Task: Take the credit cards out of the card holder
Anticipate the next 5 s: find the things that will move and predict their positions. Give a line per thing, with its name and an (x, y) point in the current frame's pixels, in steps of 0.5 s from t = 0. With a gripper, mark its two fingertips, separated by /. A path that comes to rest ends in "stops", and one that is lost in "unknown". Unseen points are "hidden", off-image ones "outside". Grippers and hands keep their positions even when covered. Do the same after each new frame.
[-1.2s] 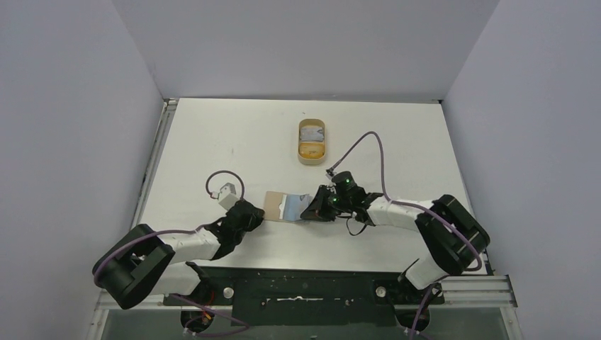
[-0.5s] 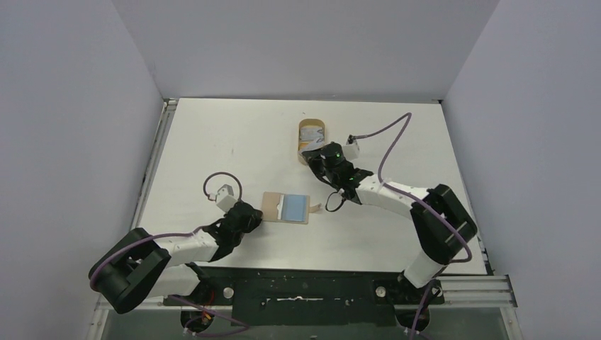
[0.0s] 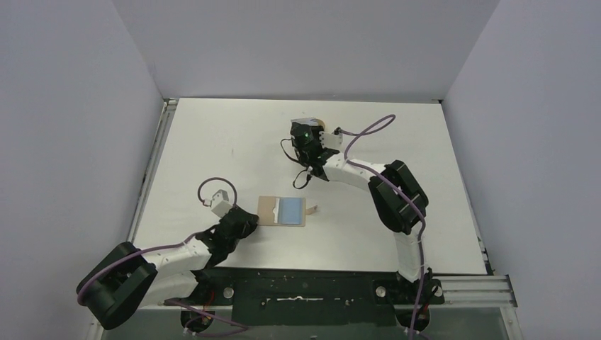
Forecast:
grey credit card: (304, 124) (318, 130) (317, 127) (315, 127) (314, 129) (314, 130) hidden hidden hidden (313, 134) (313, 134)
robot's right gripper: (294, 124)/(294, 124) (306, 128)/(306, 128) (306, 130)/(306, 130) (299, 123)/(299, 123) (298, 126)/(298, 126) (301, 125)/(301, 125) (305, 121)/(305, 127) (301, 116)/(300, 128) (298, 111)/(298, 135) (303, 116)/(309, 142) (296, 152)/(316, 158)

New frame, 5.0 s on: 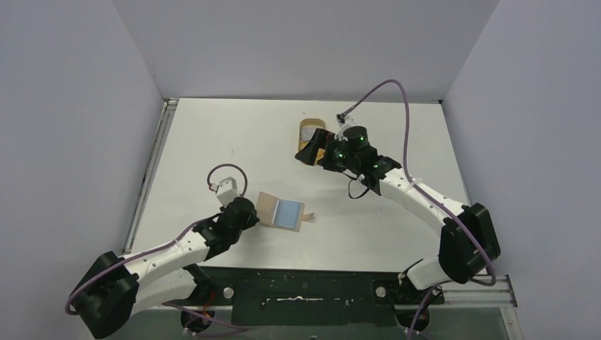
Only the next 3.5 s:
robot's left gripper: (255, 211)/(255, 211) (260, 211)/(282, 204) (233, 179)/(256, 171) (214, 158)/(236, 151) (196, 162)/(219, 153) stops
robot's right gripper: (297, 156)/(317, 161) (320, 176)/(343, 173) (338, 176)/(363, 171) (377, 153)/(403, 159) (408, 156)/(434, 170) (417, 154)/(443, 169) (413, 156)/(439, 171) (412, 157)/(438, 171)

